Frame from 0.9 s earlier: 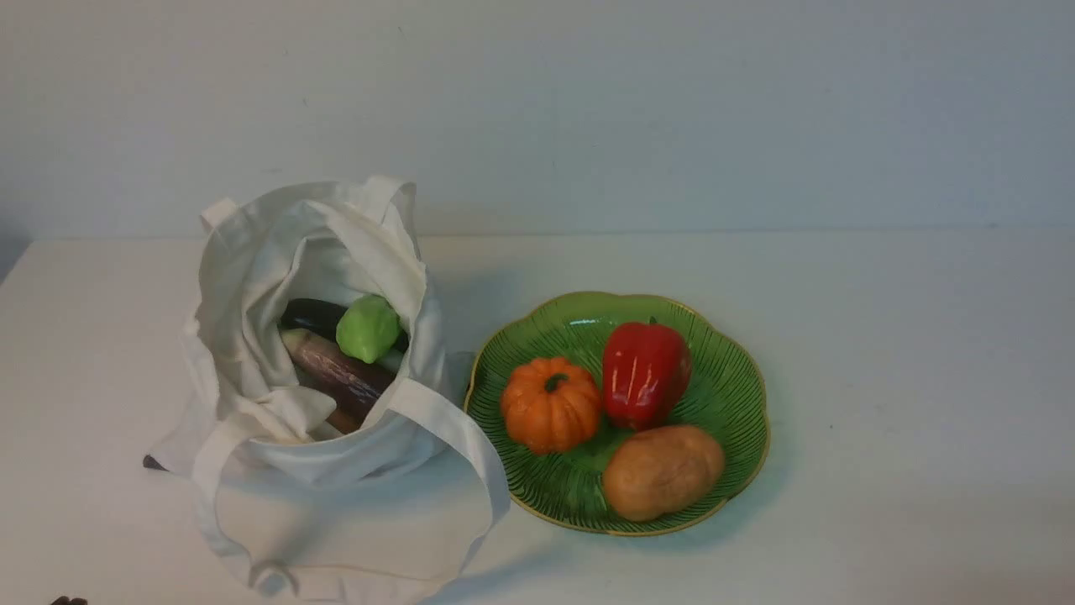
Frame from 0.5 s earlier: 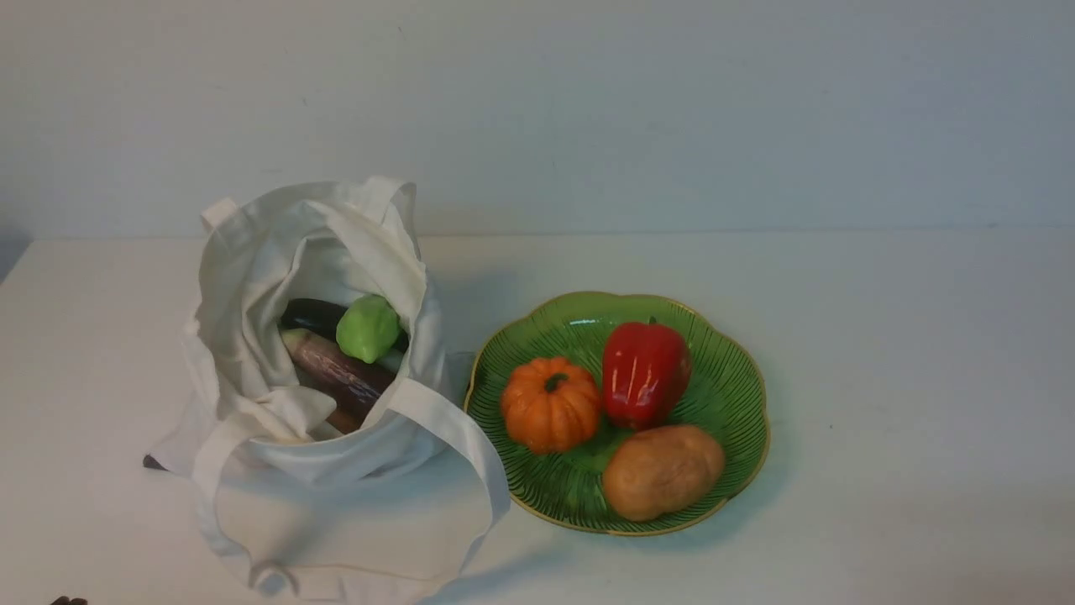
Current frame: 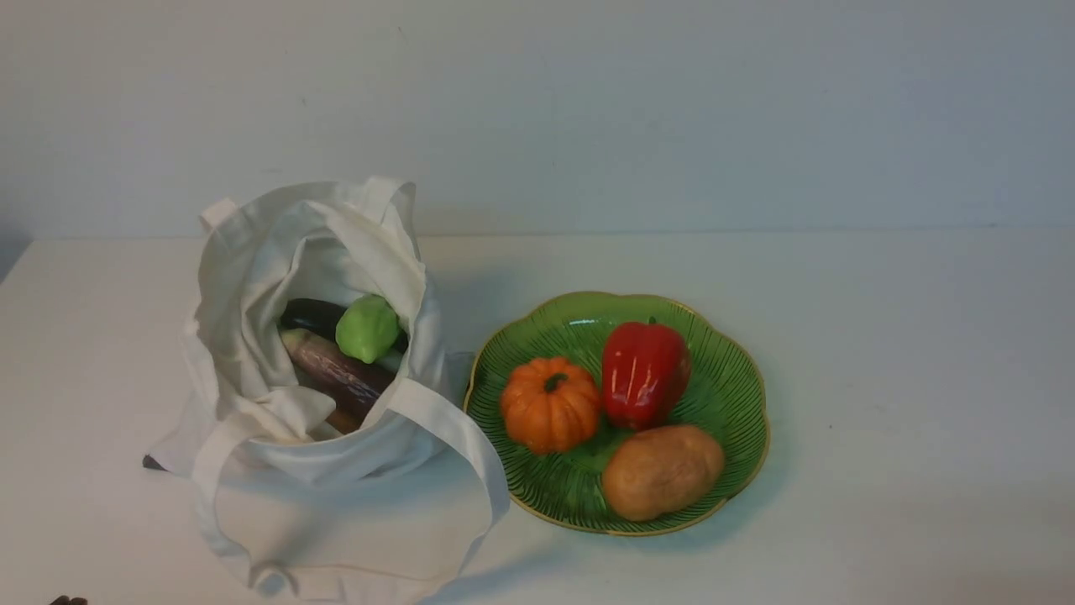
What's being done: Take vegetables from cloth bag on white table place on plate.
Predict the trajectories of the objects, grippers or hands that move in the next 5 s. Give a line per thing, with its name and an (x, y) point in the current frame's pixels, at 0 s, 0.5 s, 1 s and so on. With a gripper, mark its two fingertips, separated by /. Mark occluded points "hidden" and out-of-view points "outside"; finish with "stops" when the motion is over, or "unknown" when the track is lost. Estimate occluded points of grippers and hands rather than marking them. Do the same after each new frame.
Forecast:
light green chayote: (368, 328) (368, 328) (368, 328) (366, 328) (363, 328) (361, 328) (320, 304) (405, 303) (542, 350) (586, 355) (587, 347)
robot's left gripper: outside outside (7, 301)/(7, 301) (266, 318)/(266, 318) (348, 333)/(363, 339) (338, 331)/(398, 358) (296, 311)/(339, 332) (293, 274)/(345, 294) (584, 340)/(632, 368) (560, 362)/(602, 386) (545, 325)/(613, 361)

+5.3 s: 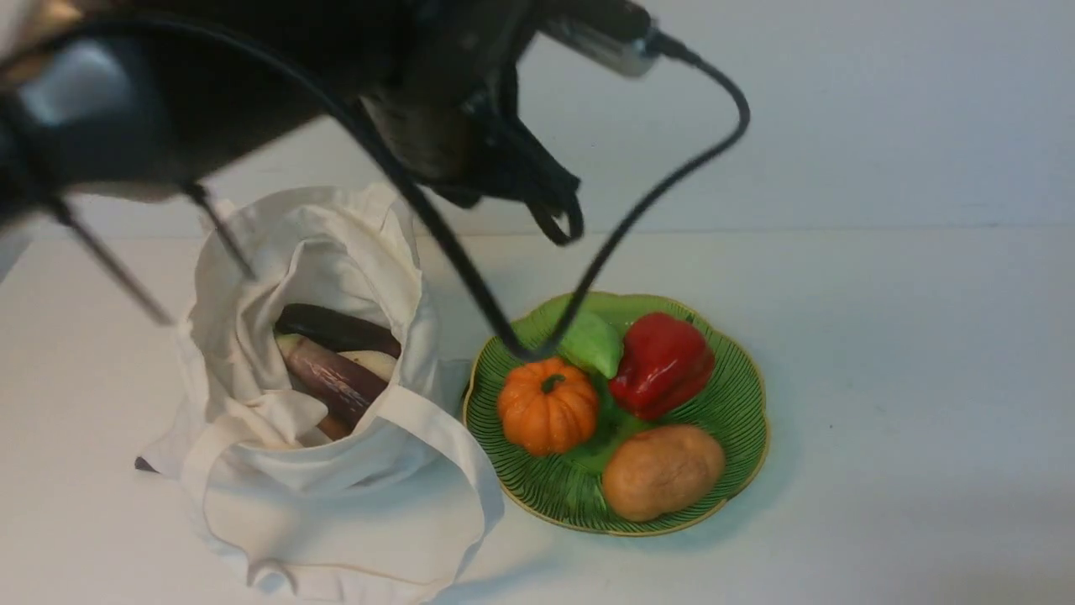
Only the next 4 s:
robot's left gripper: (462, 183)/(485, 196) (259, 129)/(259, 129) (143, 186)/(143, 186) (100, 450)/(100, 450) outside stops

